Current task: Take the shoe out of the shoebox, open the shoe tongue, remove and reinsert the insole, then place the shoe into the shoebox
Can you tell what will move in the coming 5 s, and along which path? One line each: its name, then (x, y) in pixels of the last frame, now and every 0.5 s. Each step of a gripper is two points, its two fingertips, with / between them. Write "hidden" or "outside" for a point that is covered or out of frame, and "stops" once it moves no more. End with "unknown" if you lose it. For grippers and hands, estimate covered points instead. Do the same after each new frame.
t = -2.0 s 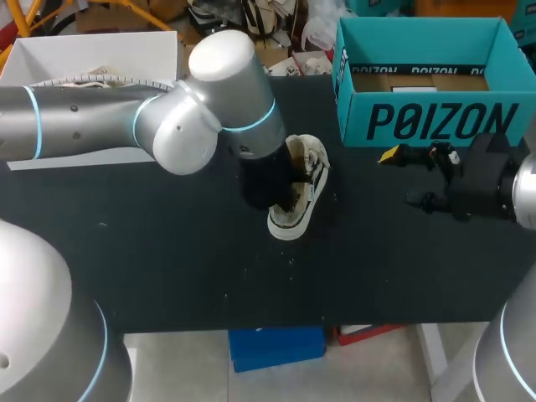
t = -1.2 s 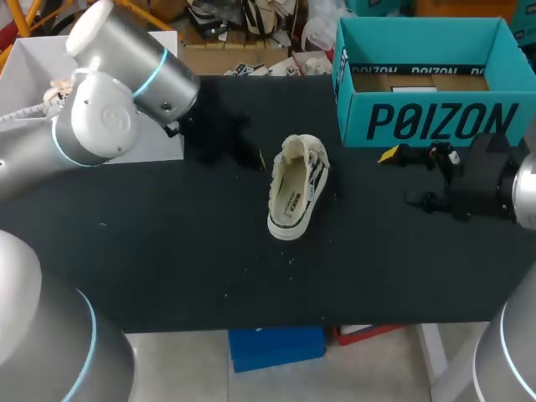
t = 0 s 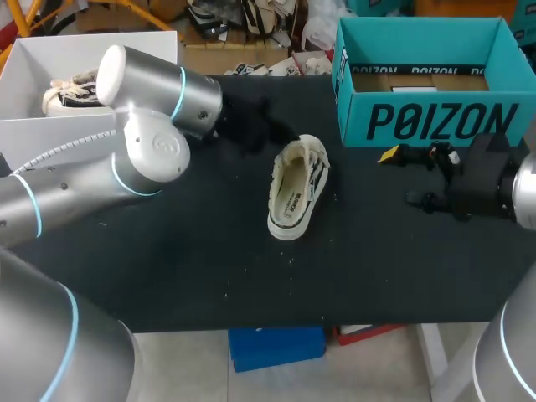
robot's left gripper: (301, 132)/(301, 132) (294, 159)/(294, 159) (277, 165)/(277, 165) (251, 168)/(234, 183) (250, 150)/(223, 184) (217, 152)/(200, 193) (199, 159)/(194, 197) (195, 162)/(197, 192) stops
robot's right gripper: (384, 158)/(404, 192) (384, 158)/(404, 192) (384, 158)/(404, 192) (384, 158)/(404, 192) (384, 158)/(404, 192) (384, 158)/(404, 192) (384, 157)/(407, 188) (356, 139)/(390, 155) (336, 142)/(377, 139) (318, 149)/(361, 142) (304, 165)/(348, 158)

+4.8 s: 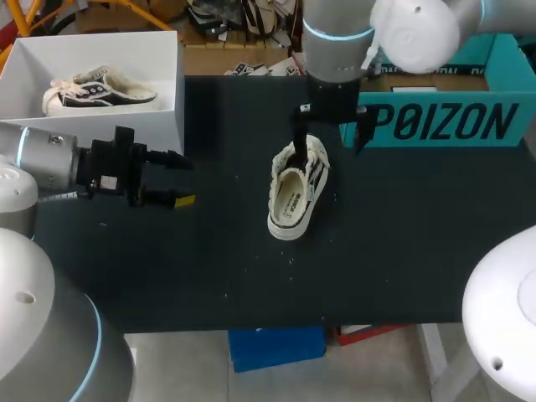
black and white canvas sneaker: (298, 186) (298, 186) (298, 186) (298, 186) (298, 186) (298, 186) (296, 172) (305, 147) (329, 122) (342, 112) (366, 87)
robot's right gripper: (308, 158)/(352, 151) (300, 169)/(341, 163) (304, 169)/(337, 166) (305, 177)/(338, 175) (307, 181)/(335, 180) (313, 190)/(322, 190) (312, 183)/(313, 183) (320, 136)/(320, 136) (343, 107)/(343, 107) (350, 101)/(350, 101) (370, 67)/(370, 66)

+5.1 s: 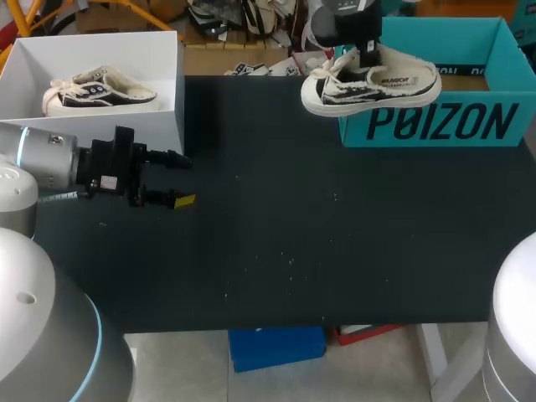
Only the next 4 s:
black and white canvas sneaker: (371, 82) (383, 74) (383, 74) (398, 67) (413, 61) (429, 54) (428, 69) (428, 84) (427, 95)
robot's right gripper: (374, 64)/(374, 63) (385, 55)/(385, 54) (384, 54)/(384, 54) (402, 18)/(402, 17) (426, 18)/(426, 17) (433, 39)/(433, 39) (434, 63)/(434, 63) (430, 78)/(430, 78) (427, 89)/(427, 88)

